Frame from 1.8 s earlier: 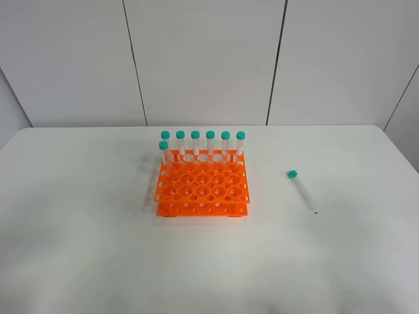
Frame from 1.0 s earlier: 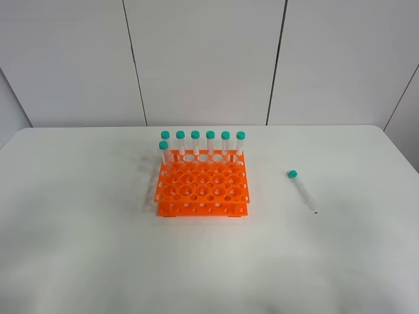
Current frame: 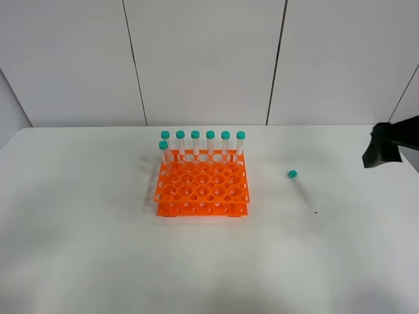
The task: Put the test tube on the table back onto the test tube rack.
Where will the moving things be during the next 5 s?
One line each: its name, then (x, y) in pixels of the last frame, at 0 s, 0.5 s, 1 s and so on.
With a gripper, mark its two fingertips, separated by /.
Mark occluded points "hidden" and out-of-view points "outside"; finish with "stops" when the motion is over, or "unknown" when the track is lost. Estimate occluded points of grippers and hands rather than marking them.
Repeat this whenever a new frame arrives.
clear test tube with teal cap: (302, 190) (302, 190) (302, 190) (302, 190) (302, 190) (302, 190) (305, 182) (316, 166) (339, 171) (313, 150) (241, 163)
right gripper: (366, 167)/(416, 164) (334, 169)/(379, 164) (301, 171)/(342, 164) (292, 186)/(330, 179) (287, 197)/(323, 190) (291, 200)/(319, 195) (300, 193)/(315, 190) (312, 179)/(321, 176) (331, 182)/(340, 178) (309, 165)/(317, 162) (242, 179)/(250, 174)

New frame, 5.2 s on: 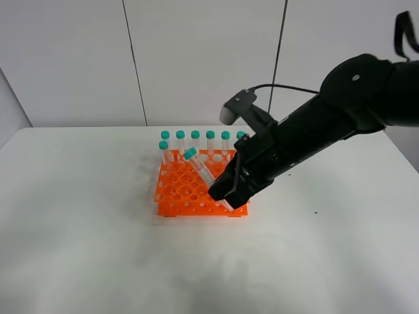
clear test tube with teal cap: (209, 180) (200, 184) (200, 184) (200, 184) (200, 183) (200, 183) (200, 183) (200, 182) (201, 182) stops
left gripper: outside outside outside (90, 105)/(67, 119) (135, 120)/(115, 134) (172, 141)/(153, 155) (194, 153)/(175, 165) (199, 153)/(181, 166) (198, 155)/(185, 163) (197, 156)/(187, 162) (198, 155)/(188, 162)
right gripper: (211, 194)/(219, 188) (202, 198)/(209, 192) (202, 198)/(209, 192) (202, 198)/(209, 192) (202, 197)/(209, 191) (202, 197)/(209, 191) (202, 197)/(209, 191) (202, 196)/(209, 190) (202, 196)/(209, 190) (208, 193)/(220, 186) (227, 186)/(249, 177)

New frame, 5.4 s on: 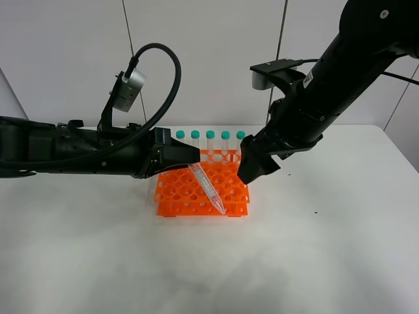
clear test tube with teal cap: (204, 184) (204, 184) (204, 184) (204, 184) (204, 184) (204, 184) (204, 184) (203, 164) (176, 149) (118, 126) (145, 133)
left gripper: (198, 155)/(189, 162) (198, 155)/(189, 162) (198, 155)/(189, 162) (198, 155)/(189, 162) (198, 155)/(189, 162) (198, 155)/(189, 162) (198, 155)/(189, 162) (192, 131)/(184, 140) (167, 114)/(157, 123) (117, 126)/(121, 112) (153, 138)/(153, 117)
right gripper: (242, 181)/(272, 169) (311, 160)/(354, 152) (342, 172)/(391, 167) (376, 220)/(414, 217) (397, 261)/(418, 260) (410, 266)/(418, 266) outside outside outside outside outside

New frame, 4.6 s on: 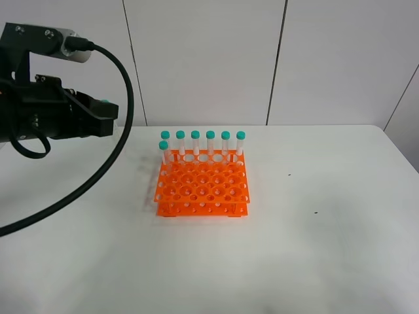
clear test tube with teal cap: (111, 124) (150, 134) (179, 132) (180, 141) (180, 141) (179, 142) (179, 142) (178, 139) (179, 141) (180, 151) (181, 156)
left gripper: (111, 128)/(117, 111) (158, 140)/(157, 118) (195, 135)/(188, 114) (197, 138)/(189, 123) (197, 138)/(188, 125) (196, 138)/(187, 126) (196, 138)/(187, 126) (195, 135)/(186, 124) (196, 136)/(187, 125) (197, 146)/(187, 136) (198, 151)/(188, 141)

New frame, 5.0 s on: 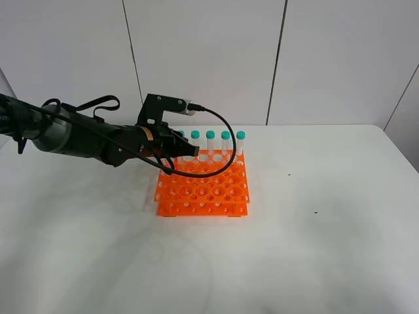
clear test tube with teal cap: (181, 156) (181, 158) (181, 159) (181, 160) (182, 162) stops
left gripper: (198, 151)/(188, 141) (197, 154)/(187, 143) (197, 155)/(188, 144) (198, 156)/(188, 144) (198, 157)/(189, 146) (199, 155)/(187, 142) (192, 139)/(180, 122) (170, 136)/(157, 125) (129, 155)/(104, 153) (84, 170)/(50, 172) (57, 186)/(18, 191)

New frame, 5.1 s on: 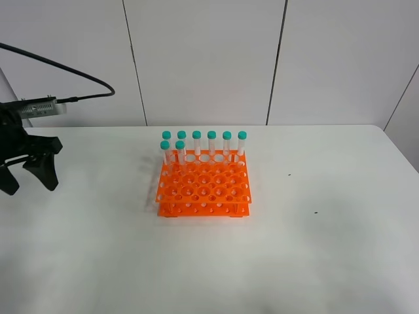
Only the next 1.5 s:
left gripper: (52, 190)/(12, 195) (15, 244)/(3, 248) outside outside

